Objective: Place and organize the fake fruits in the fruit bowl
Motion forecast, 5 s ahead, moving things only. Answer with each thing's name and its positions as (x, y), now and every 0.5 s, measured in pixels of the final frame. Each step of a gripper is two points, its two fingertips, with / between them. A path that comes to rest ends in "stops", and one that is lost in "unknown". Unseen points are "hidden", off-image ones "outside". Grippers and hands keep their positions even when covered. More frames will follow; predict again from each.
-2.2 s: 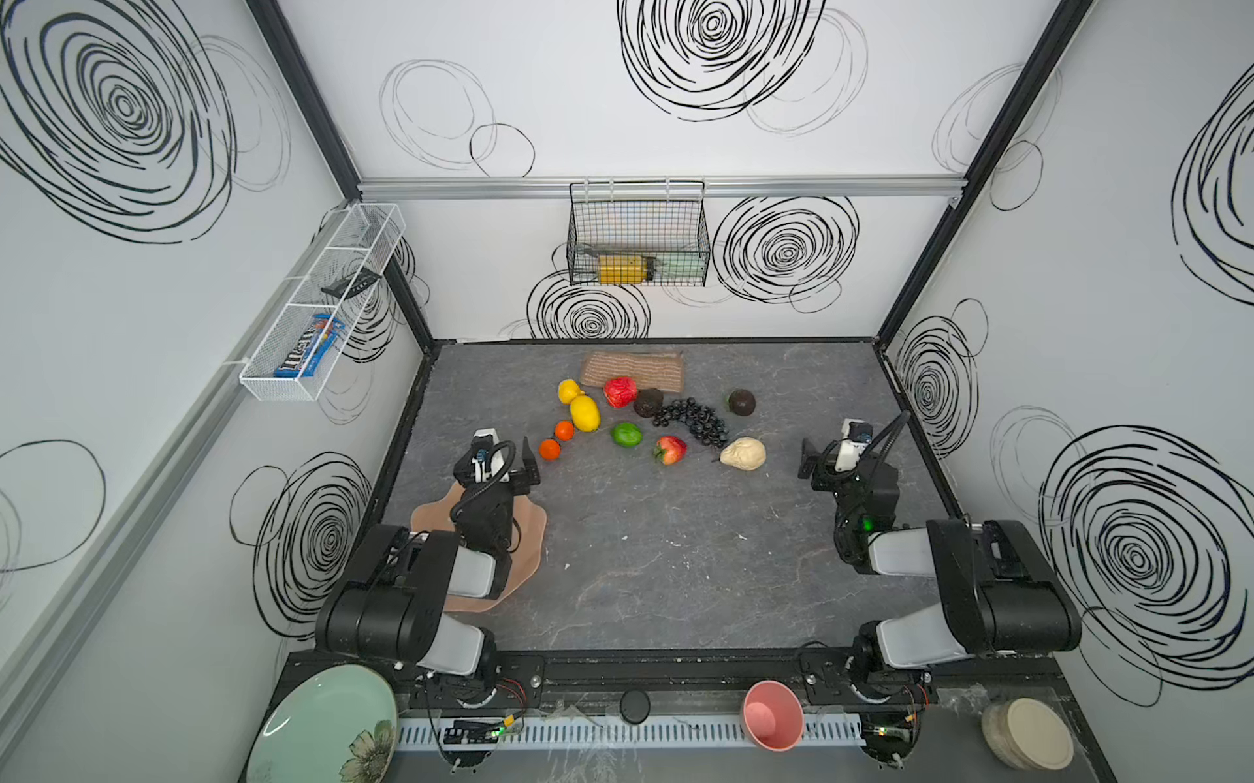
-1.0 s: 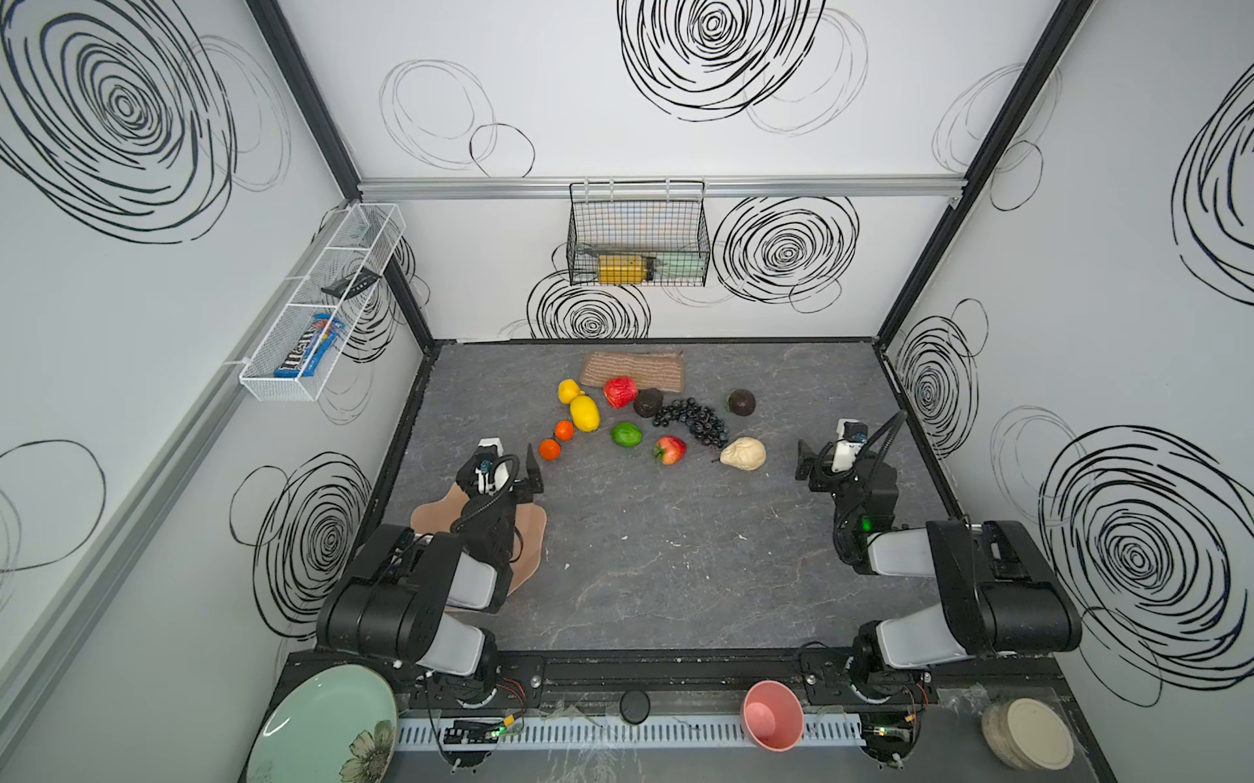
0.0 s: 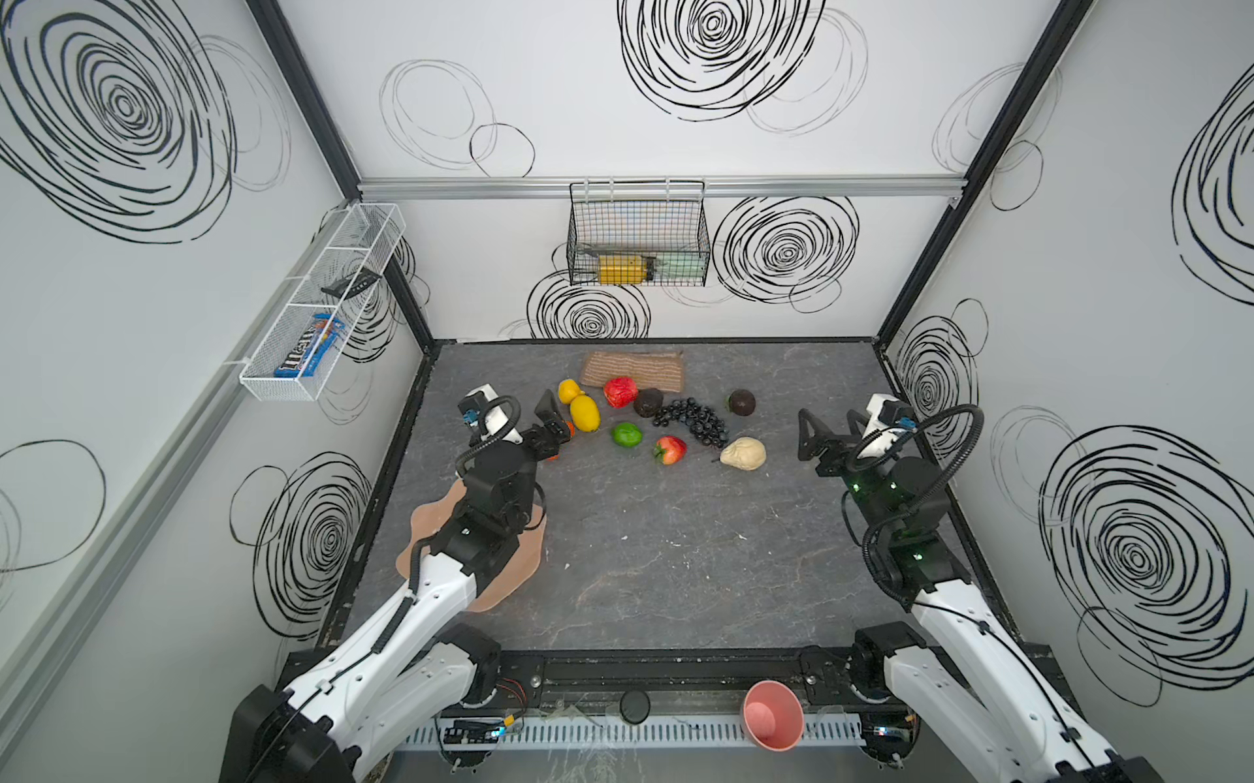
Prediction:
peach scalloped bowl: (472, 542) (472, 542) (472, 542) (472, 542) (472, 542) (523, 540) (574, 539) (636, 552) (647, 558) stops
robot's left gripper: (504, 413)/(549, 394) (515, 498)/(559, 479) (525, 519)/(572, 509) (527, 518)/(562, 513) (534, 518)/(550, 516) (544, 517)/(551, 517) (623, 531)/(629, 533) (703, 563)/(714, 569) (638, 498)/(683, 505) (545, 517)/(581, 498) (598, 544)/(636, 536)
robot's right gripper: (805, 411)/(849, 414) (780, 471)/(806, 478) (758, 495)/(782, 506) (757, 505)/(778, 521) (752, 507)/(773, 524) (751, 504)/(772, 522) (757, 497)/(780, 514) (785, 477)/(811, 494) (785, 480)/(812, 497) (768, 487)/(795, 506) (758, 490)/(787, 508)

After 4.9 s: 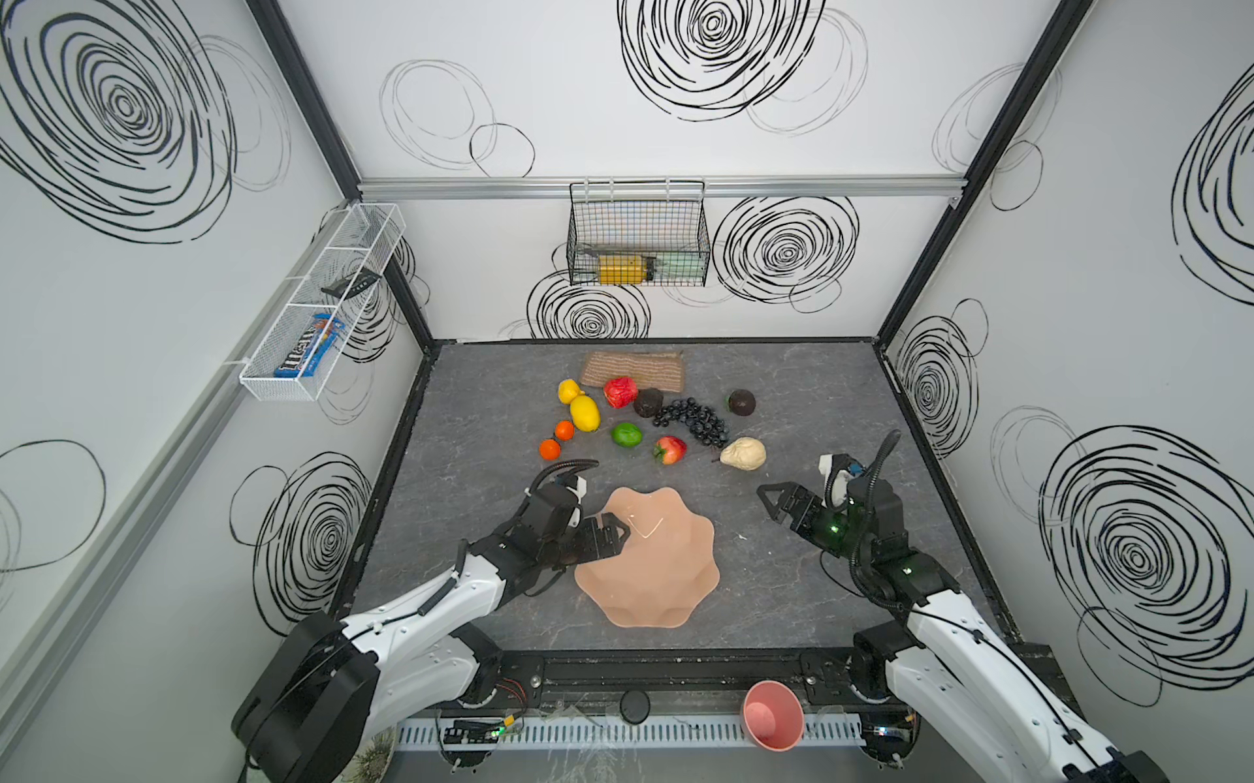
cream pear: (743, 454) (743, 454) (743, 454) (743, 454) (743, 454) (743, 456) (739, 444) (711, 466) (692, 479) (685, 482) (680, 487)
robot's left gripper: (591, 542)/(629, 532) (611, 539)/(649, 533) (547, 506)/(588, 498) (543, 503)/(583, 502) (547, 503)/(588, 503) (550, 504)/(592, 505) (609, 482)/(647, 486) (653, 475)/(690, 505) (665, 471)/(700, 502) stops
robot's right gripper: (759, 490)/(787, 508) (755, 483)/(787, 499) (748, 458)/(785, 474) (739, 442)/(774, 460) (731, 445)/(765, 462) (734, 447)/(760, 462) (733, 435)/(755, 450) (704, 461)/(723, 473) (684, 479)/(701, 490) stops

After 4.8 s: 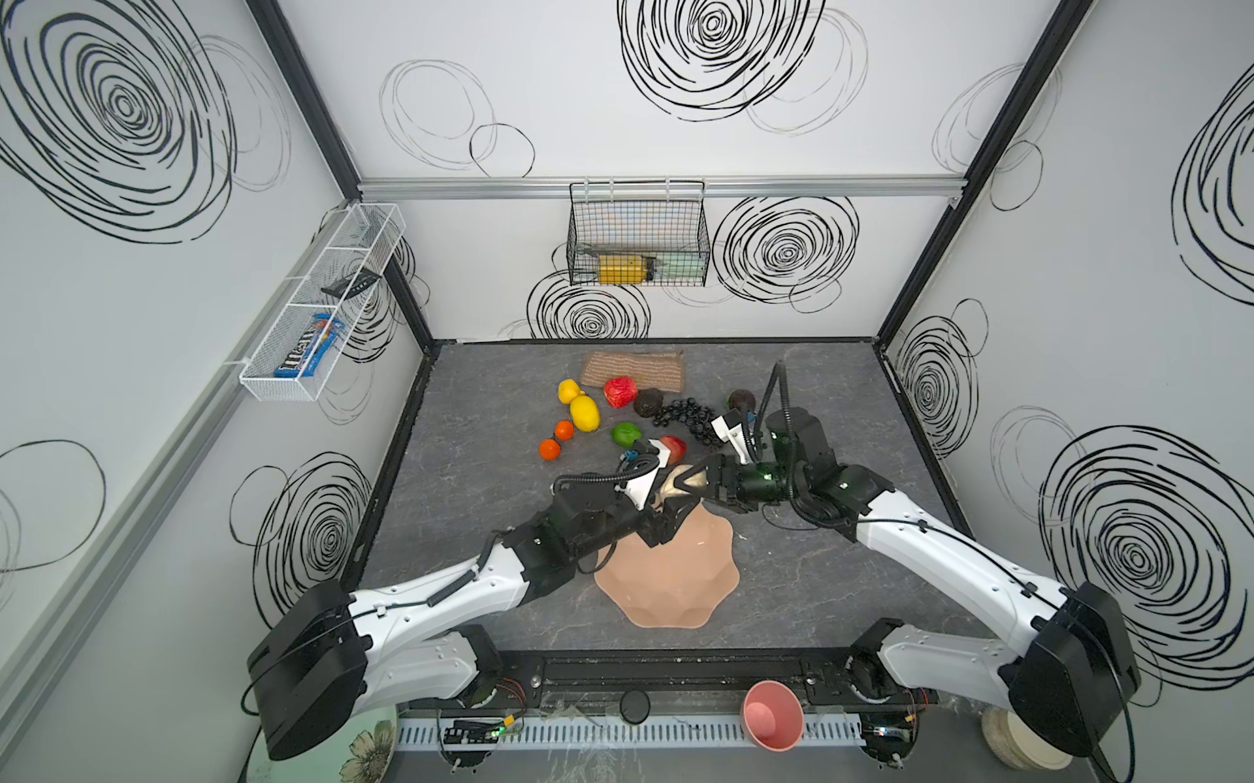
cream pear: (684, 482) (676, 493) (656, 513) hidden hidden hidden hidden (660, 544) stops
robot's left gripper: (673, 474)/(698, 496) (664, 484)/(689, 503) (648, 525)/(673, 544) (655, 546)/(680, 566) (652, 540)/(684, 566) (648, 536)/(687, 567) (646, 527)/(686, 556) (641, 517)/(683, 543) (625, 472)/(670, 492) (564, 485)/(605, 486) (561, 485)/(600, 485)
robot's right gripper: (675, 484)/(692, 493) (705, 457)/(730, 472) (740, 469)/(768, 487) (743, 474)/(772, 492) (744, 474)/(773, 492) (745, 474)/(774, 493) (745, 474)/(774, 493) (745, 470)/(776, 489) (742, 433)/(779, 446) (736, 398)/(771, 411) (730, 391)/(763, 403)

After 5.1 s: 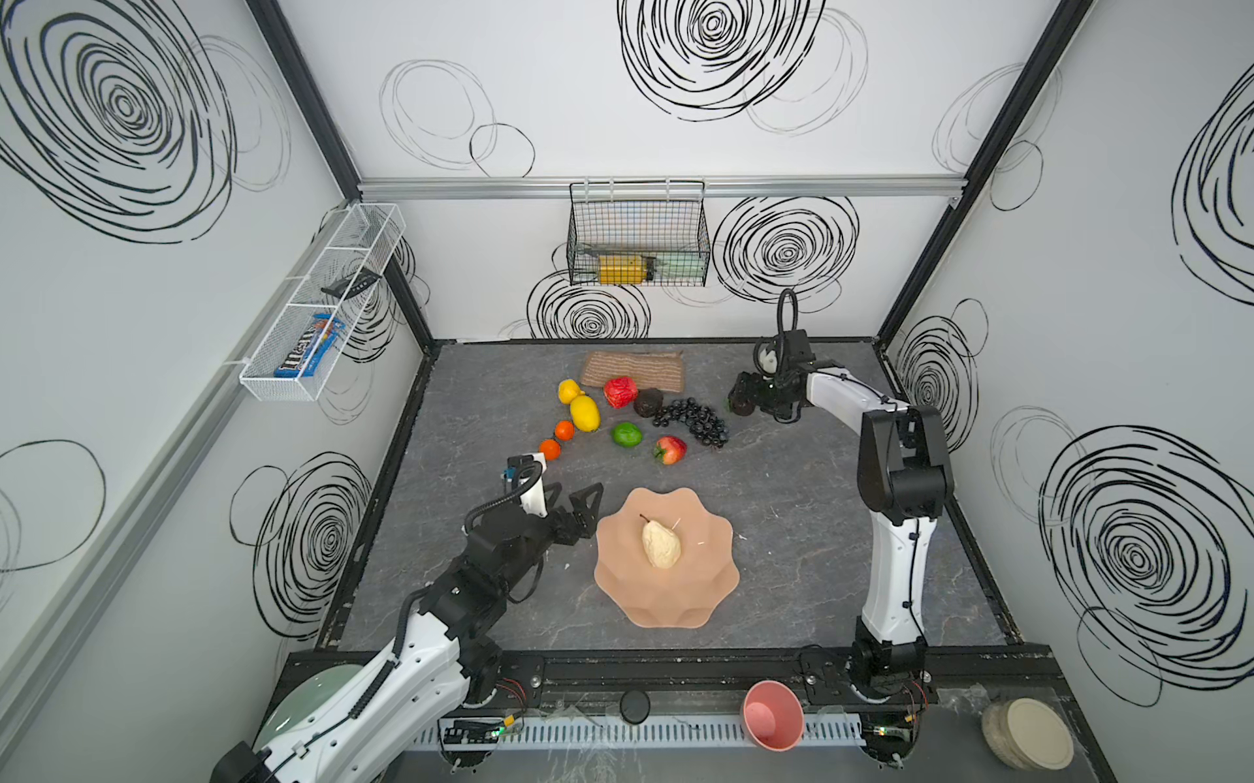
dark mangosteen with green cap: (741, 401) (743, 401) (744, 403) (734, 416) (703, 444) (686, 464) (680, 464) (678, 464) (675, 465) (668, 469) (655, 504)
robot's left gripper: (561, 486)/(600, 486) (562, 487)/(602, 487) (562, 487)/(602, 486) (573, 493)/(612, 493) (639, 460)/(663, 461) (657, 462)/(672, 460) (654, 459)/(663, 456) (651, 462)/(657, 460) (653, 462)/(656, 461) (648, 464)/(650, 464) (642, 486)/(646, 487)
robot's right gripper: (732, 395)/(763, 406) (732, 402)/(757, 411) (733, 402)/(754, 410) (738, 410)/(759, 418) (696, 452)/(715, 454) (677, 474)/(693, 475) (672, 474)/(687, 474) (670, 475)/(686, 475) (667, 475)/(683, 475) (664, 470)/(688, 469) (713, 447)/(743, 449)

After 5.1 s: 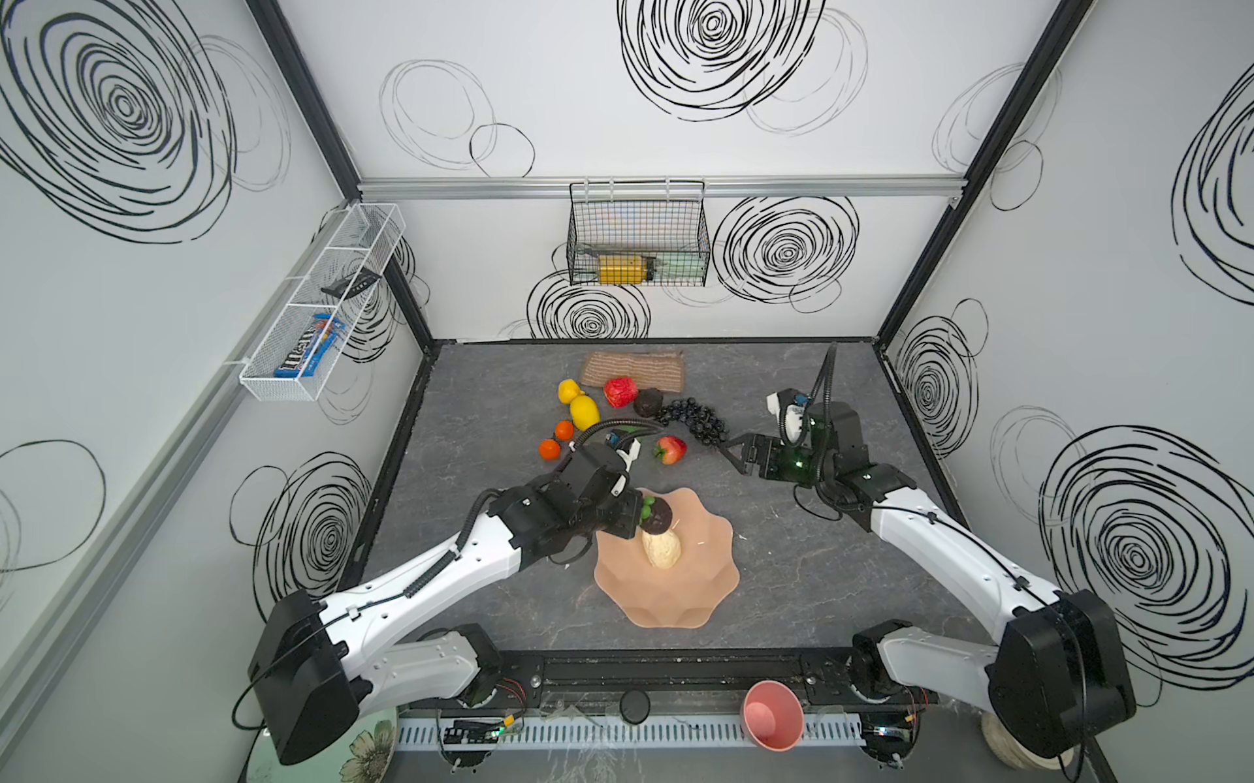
dark mangosteen with green cap: (652, 513) (643, 560) (643, 568) stops
robot's left gripper: (637, 502)/(640, 503) (633, 542)/(637, 544) (637, 550)/(640, 552) (638, 542)/(641, 544) (638, 536)/(647, 543) (640, 532)/(653, 540) (616, 474)/(634, 480) (580, 409)/(606, 407) (573, 405)/(606, 400) (562, 405)/(595, 399) (569, 409)/(595, 405)
robot's right gripper: (721, 449)/(752, 453) (724, 448)/(753, 455) (726, 449)/(756, 456) (726, 450)/(755, 458) (726, 451)/(755, 459) (725, 451)/(753, 459) (725, 451)/(754, 459) (730, 453)/(758, 459) (734, 470)/(761, 474) stops

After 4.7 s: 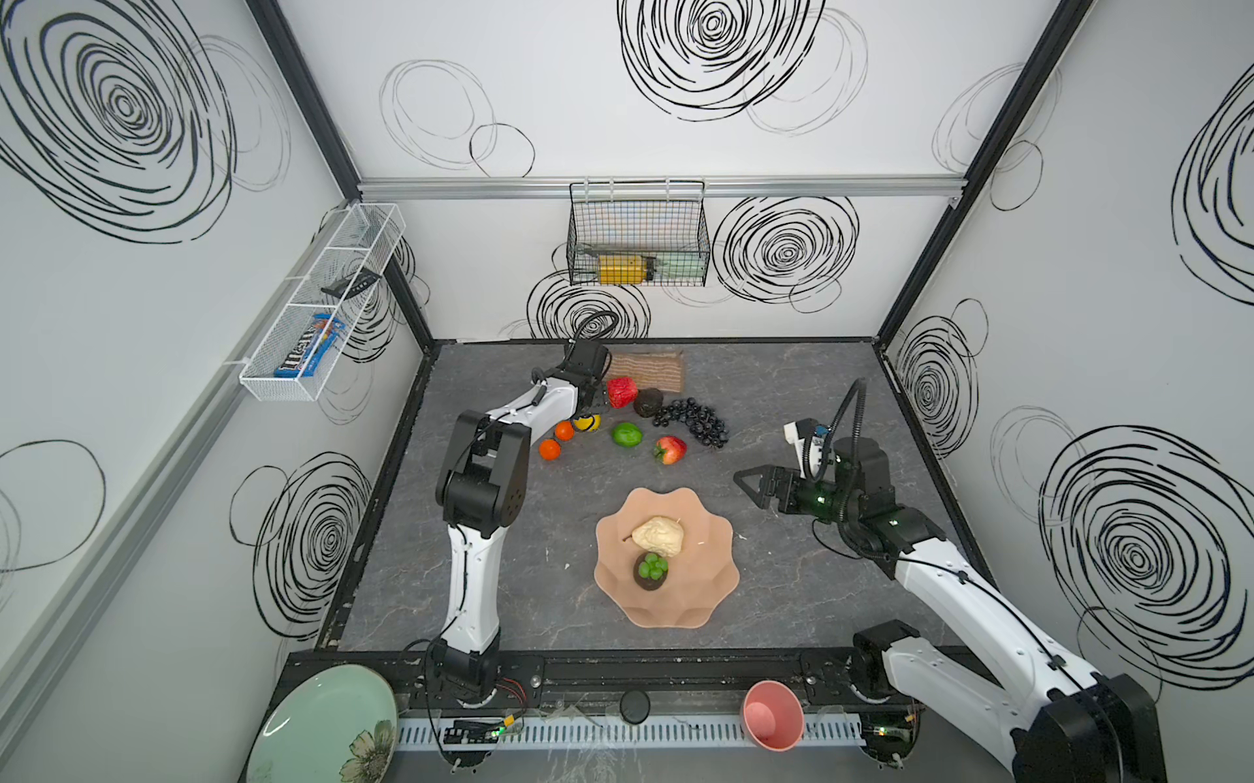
large yellow lemon: (584, 413) (584, 413) (587, 408) (612, 425) (647, 455) (658, 469) (658, 470) (659, 470) (669, 482) (686, 505) (687, 523)
robot's left gripper: (563, 407)/(595, 402) (572, 409)/(594, 405) (573, 414)/(595, 409) (595, 408)/(614, 397) (644, 461)/(659, 448) (647, 475)/(660, 460) (648, 472)/(660, 457) (648, 471)/(660, 457) (606, 451)/(629, 433) (575, 458)/(607, 443) (572, 461)/(606, 448)
robot's right gripper: (736, 477)/(763, 480) (736, 477)/(763, 480) (733, 479)/(759, 482) (688, 493)/(713, 486) (649, 497)/(681, 484) (642, 486)/(677, 479) (644, 480)/(672, 475) (645, 480)/(669, 476) (656, 489)/(680, 484) (680, 527)/(704, 519) (688, 558)/(712, 550)

